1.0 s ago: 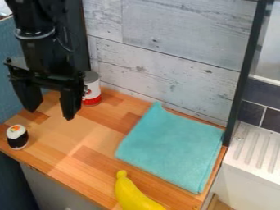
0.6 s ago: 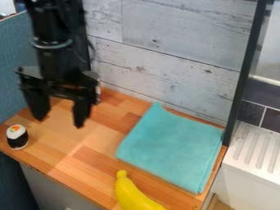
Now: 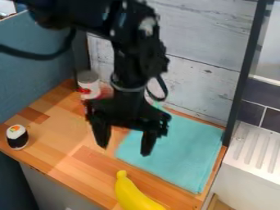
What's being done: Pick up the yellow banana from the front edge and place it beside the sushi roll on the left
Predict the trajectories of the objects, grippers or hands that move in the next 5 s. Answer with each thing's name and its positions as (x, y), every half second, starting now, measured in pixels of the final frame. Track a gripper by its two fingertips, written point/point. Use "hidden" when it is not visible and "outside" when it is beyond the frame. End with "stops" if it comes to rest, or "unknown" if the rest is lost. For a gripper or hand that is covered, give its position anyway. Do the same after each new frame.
yellow banana: (135, 199) (135, 199) (135, 199) (133, 199) (132, 199) (119, 184) (98, 157) (77, 129) (63, 114) (60, 120) (58, 126)
black robot gripper: (104, 148)/(145, 156) (119, 182)/(161, 184) (116, 199)/(156, 196) (115, 205)/(150, 202) (114, 208)/(144, 208) (102, 194)/(130, 190) (82, 164)/(107, 164) (62, 135)/(83, 138) (49, 120)/(68, 124) (47, 126)/(66, 130) (44, 133)/(63, 135)

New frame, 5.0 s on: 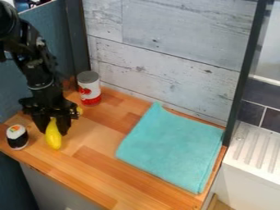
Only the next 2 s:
black robot gripper: (44, 133)/(63, 135) (39, 127)/(63, 128) (34, 121)/(63, 120) (39, 103)/(65, 111) (42, 92)/(66, 105)

